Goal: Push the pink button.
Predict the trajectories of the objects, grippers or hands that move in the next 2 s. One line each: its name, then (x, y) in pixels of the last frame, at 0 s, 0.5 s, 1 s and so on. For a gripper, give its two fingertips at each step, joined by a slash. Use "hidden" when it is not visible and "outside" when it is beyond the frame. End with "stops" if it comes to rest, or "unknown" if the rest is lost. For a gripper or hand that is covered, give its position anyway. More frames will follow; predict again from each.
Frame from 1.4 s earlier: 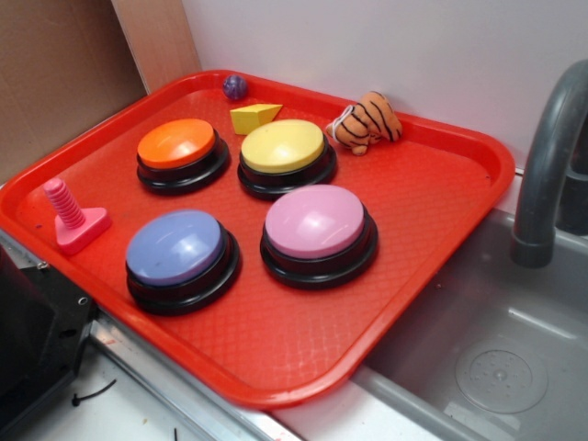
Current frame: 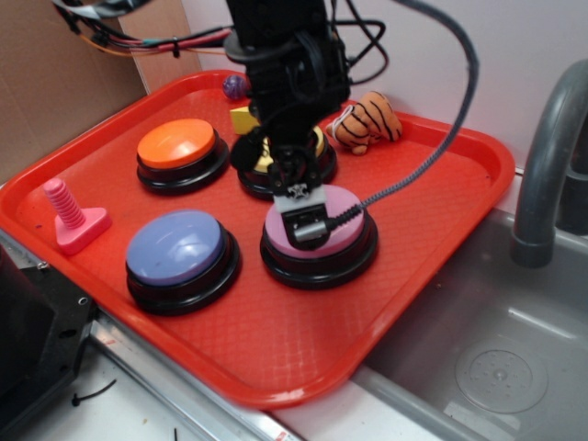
robot's right gripper: (310, 173)/(323, 232) (332, 192)/(352, 242) (314, 187)/(323, 240) (275, 138)/(288, 191) (245, 114)/(258, 161)

